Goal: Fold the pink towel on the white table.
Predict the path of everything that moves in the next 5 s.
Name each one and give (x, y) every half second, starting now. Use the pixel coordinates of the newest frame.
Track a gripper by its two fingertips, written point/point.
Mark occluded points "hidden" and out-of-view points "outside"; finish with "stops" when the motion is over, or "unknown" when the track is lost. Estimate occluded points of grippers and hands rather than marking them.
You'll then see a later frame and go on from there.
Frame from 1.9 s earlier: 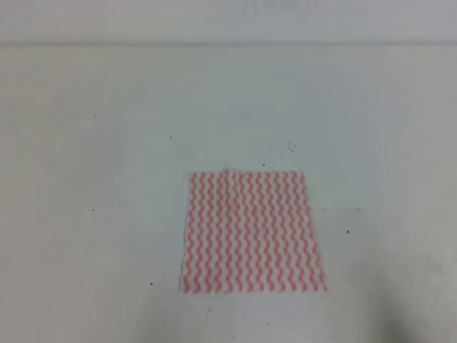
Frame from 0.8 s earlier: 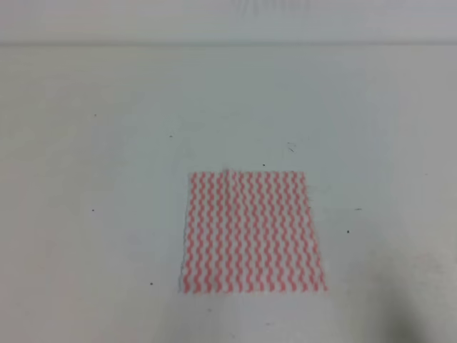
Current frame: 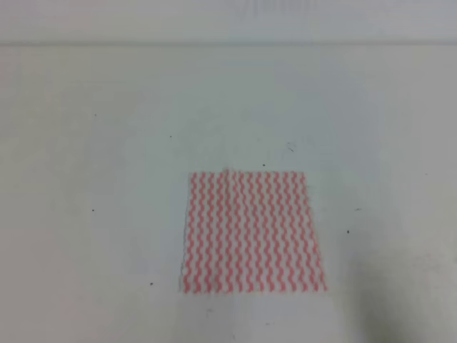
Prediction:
robot's left gripper: outside outside (45, 219)/(45, 219) (124, 205)/(124, 205) (161, 210)/(161, 210) (164, 214)/(164, 214) (167, 218)/(167, 218) stops
robot's right gripper: outside outside outside (405, 242)/(405, 242) (325, 264)/(325, 264) (325, 286)/(326, 287) (327, 285)/(330, 287) (324, 288)/(328, 289) (320, 293)/(323, 294) (316, 291)/(319, 292) (312, 290)/(314, 291)

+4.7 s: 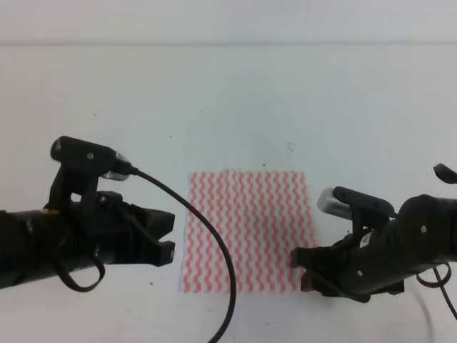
pink zigzag towel: (251, 233) (251, 233) (251, 232) (247, 229) (245, 227) (243, 224) (241, 222) (241, 219) (240, 216) stops
robot's left gripper: (167, 219)/(167, 219) (168, 220)/(168, 220) (170, 226)/(170, 226) (178, 238)/(178, 238) (190, 251)/(191, 253) (193, 252)/(194, 257) (193, 255)/(194, 259) (192, 254)/(193, 259) (187, 261)/(188, 267) (184, 267)/(185, 273) (186, 262)/(187, 266)
robot's right gripper: (313, 291)/(317, 292) (312, 289)/(314, 290) (312, 282)/(312, 282) (310, 257)/(310, 257) (306, 245)/(306, 245) (296, 243)/(296, 243) (294, 220)/(294, 220) (295, 209)/(295, 209) (295, 206)/(295, 206) stops

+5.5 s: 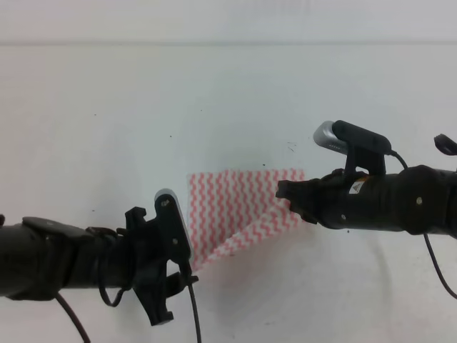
pink zigzag towel: (240, 214) (240, 213) (241, 211) (243, 209) (245, 207) (247, 205) (248, 204) (249, 202) (249, 201) (249, 201) (251, 198)
robot's left gripper: (188, 263)/(189, 267) (188, 267)/(188, 269) (188, 260)/(188, 261) (190, 242)/(190, 242) (189, 221)/(189, 221) (190, 211)/(190, 211) (191, 210)/(191, 210) (192, 203)/(192, 203) (189, 202)/(189, 202) (190, 198)/(190, 198) (191, 187)/(191, 187)
robot's right gripper: (295, 204)/(295, 204) (295, 204)/(295, 204) (295, 203)/(295, 203) (295, 200)/(295, 200) (299, 196)/(299, 196) (298, 194)/(298, 194) (297, 193)/(297, 193) (295, 187)/(295, 187) (293, 186)/(293, 186) (293, 182)/(293, 182) (299, 177)/(299, 177)

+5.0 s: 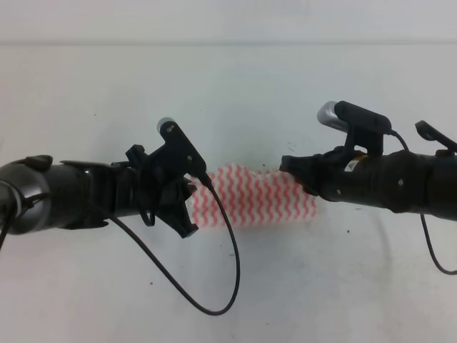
robot's left gripper: (191, 187)/(191, 187) (191, 191)/(191, 191) (191, 196)/(191, 196) (189, 196)/(189, 196) (189, 189)/(189, 189) (188, 191)/(188, 191) (188, 187)/(188, 187) (189, 186)/(189, 186) (192, 184)/(193, 186) (188, 151)/(190, 153) (209, 154)/(209, 154)

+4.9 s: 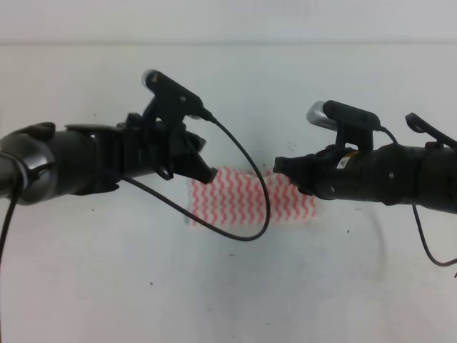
robot's left gripper: (203, 147)/(203, 147) (218, 185)/(218, 185) (220, 192)/(220, 192) (243, 191)/(243, 191) (249, 187)/(249, 187) (251, 183)/(251, 183) (251, 184)/(251, 184) (252, 185)/(252, 185) (241, 170)/(241, 170) (231, 187)/(231, 187) (230, 191)/(230, 191)
robot's right gripper: (294, 179)/(294, 179) (294, 180)/(294, 180) (294, 179)/(294, 179) (294, 179)/(294, 179) (294, 180)/(294, 180) (294, 180)/(294, 180) (294, 175)/(295, 175) (294, 170)/(296, 170) (300, 169)/(302, 170) (300, 189)/(300, 189) (299, 206)/(299, 206)

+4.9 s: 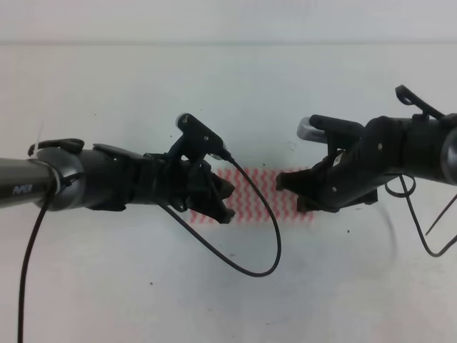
robot's left gripper: (230, 191)/(230, 191) (246, 192)/(246, 192) (253, 210)/(253, 210) (265, 207)/(265, 207) (258, 209)/(258, 209) (233, 212)/(233, 212) (221, 207)/(221, 207) (212, 216)/(212, 216) (203, 212)/(203, 212) (199, 215)/(199, 215) (197, 176)/(197, 176)
robot's right gripper: (299, 206)/(299, 206) (298, 196)/(298, 196) (298, 195)/(298, 195) (297, 189)/(297, 189) stops

